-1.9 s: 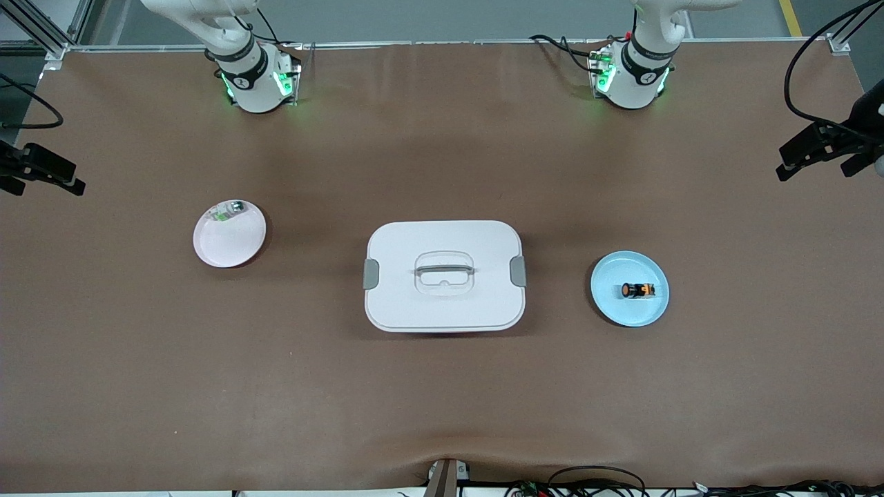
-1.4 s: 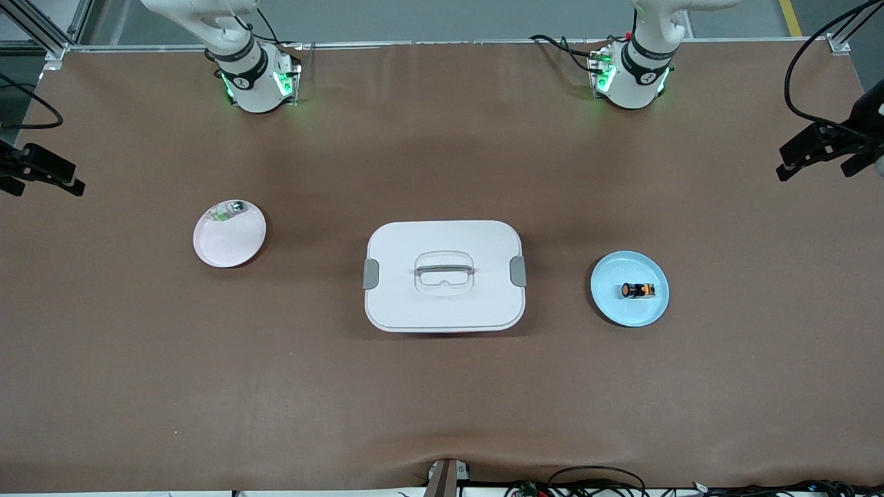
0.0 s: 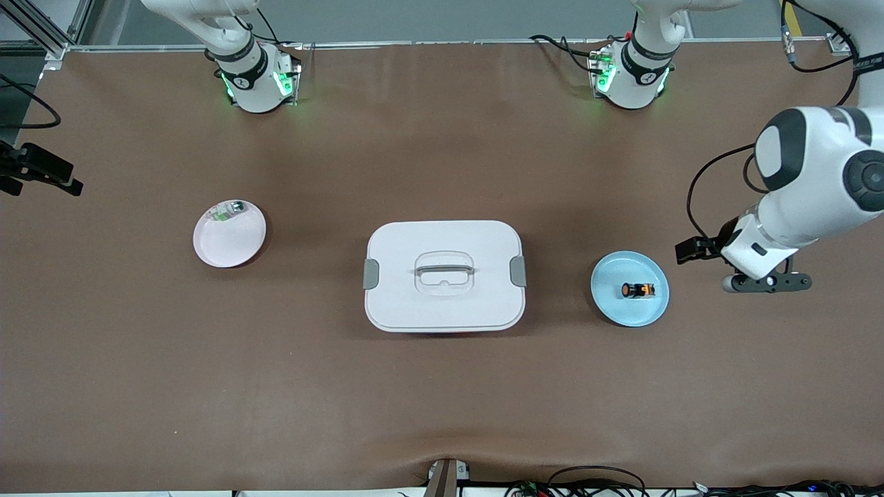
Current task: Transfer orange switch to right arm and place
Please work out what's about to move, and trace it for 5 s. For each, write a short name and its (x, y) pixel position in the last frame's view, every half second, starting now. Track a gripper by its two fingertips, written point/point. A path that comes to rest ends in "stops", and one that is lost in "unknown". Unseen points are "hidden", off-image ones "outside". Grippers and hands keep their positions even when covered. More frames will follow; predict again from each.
orange and black switch: (638, 290) (638, 290) (638, 290) (638, 290) (638, 290) (638, 290) (638, 290) (638, 291) (646, 281) (624, 251) (566, 232)
robot's left gripper: (680, 260)/(723, 259) (649, 264)/(686, 267) (639, 277)/(674, 279) (631, 281)/(665, 283) (625, 286)/(658, 287) (623, 289)/(656, 290) (625, 290)/(650, 291) (626, 292)/(650, 292) (636, 283)/(661, 277) (616, 258)/(636, 239) (559, 253)/(572, 224)

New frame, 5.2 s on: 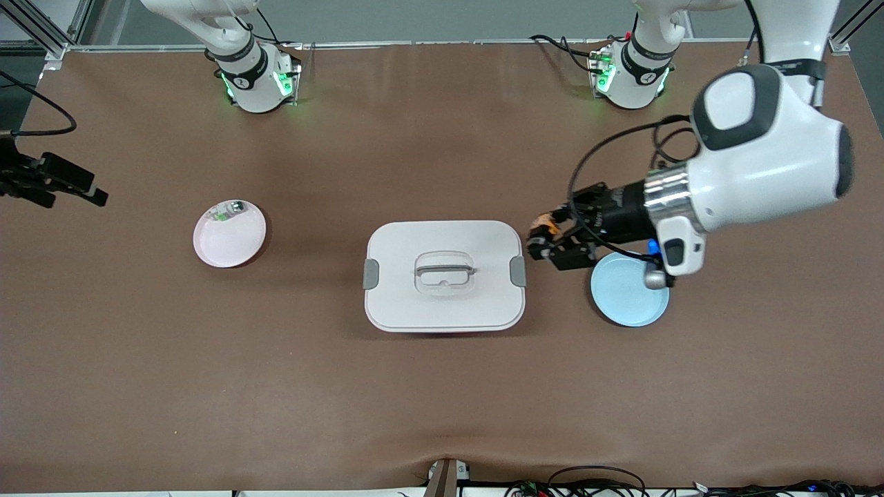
orange and black switch: (546, 226) (493, 219) (440, 211) (421, 208) stops
robot's left gripper: (529, 253)/(540, 222) (447, 241)/(454, 208) (410, 235)/(418, 203) (410, 235)/(418, 204) (411, 236)/(419, 204) (411, 236)/(419, 204) (412, 236)/(419, 205) (412, 236)/(419, 205) (411, 236)/(419, 204) (411, 236)/(419, 204) (413, 240)/(423, 198)
robot's right gripper: (58, 203)/(106, 201) (154, 209)/(190, 199) (246, 213)/(281, 201) (308, 216)/(343, 206) (355, 204)/(390, 191) (389, 215)/(425, 204) (396, 220)/(432, 211) (405, 220)/(438, 210) (421, 224)/(440, 219) stops

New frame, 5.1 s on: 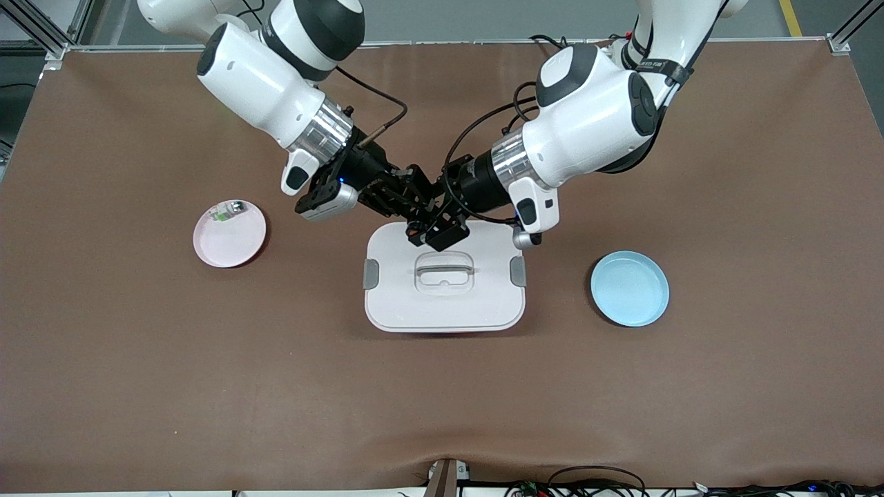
orange and black switch: (423, 208) (407, 227) (377, 241) (314, 242) (268, 236) (242, 230) (217, 223) (214, 221) (217, 224) (222, 230) (227, 233)
robot's left gripper: (413, 240)/(423, 198) (438, 246)/(451, 205) (510, 241)/(529, 202) (574, 223)/(606, 190) (657, 211)/(709, 199) (762, 212)/(819, 206) (776, 194)/(831, 185) (767, 190)/(821, 181) (769, 190)/(823, 183) (773, 189)/(825, 182) (768, 178)/(822, 171)
robot's right gripper: (425, 224)/(441, 220) (418, 229)/(435, 223) (371, 244)/(389, 234) (314, 246)/(331, 232) (236, 239)/(249, 221) (193, 229)/(203, 212) (203, 232)/(211, 216) (204, 235)/(212, 221) (210, 235)/(217, 221) (214, 243)/(220, 230) (220, 243)/(225, 230)

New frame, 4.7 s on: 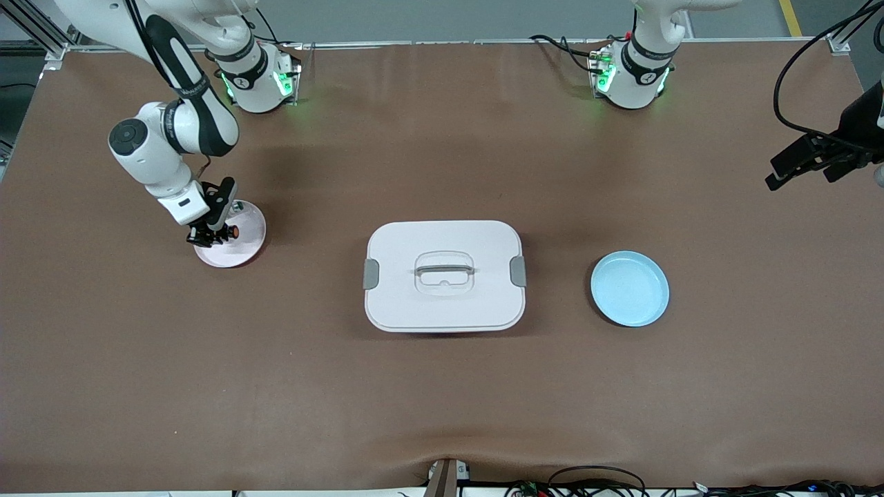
robot's right gripper: (218, 244)/(223, 230) (221, 245)/(226, 231) (224, 246)/(229, 233) (227, 247)/(233, 234) (222, 253)/(236, 224) (223, 256)/(237, 227) (226, 257)/(240, 228) (229, 256)/(243, 225) (213, 253)/(231, 220) (154, 263)/(180, 227) (111, 259)/(151, 228)

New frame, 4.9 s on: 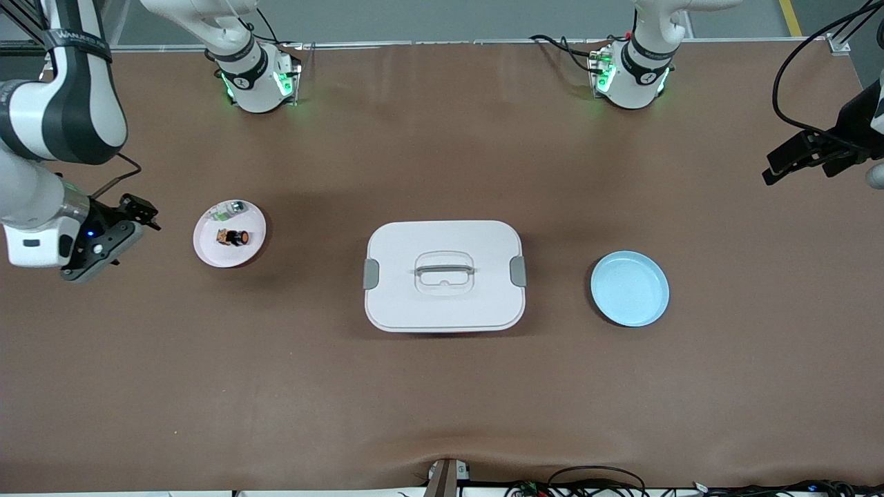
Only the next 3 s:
robot's right gripper: (117, 259)/(155, 228) (55, 249)/(110, 230) (35, 244)/(93, 237) (39, 230)/(87, 228) (17, 216)/(71, 215) (13, 206)/(67, 206) (7, 199)/(62, 199)

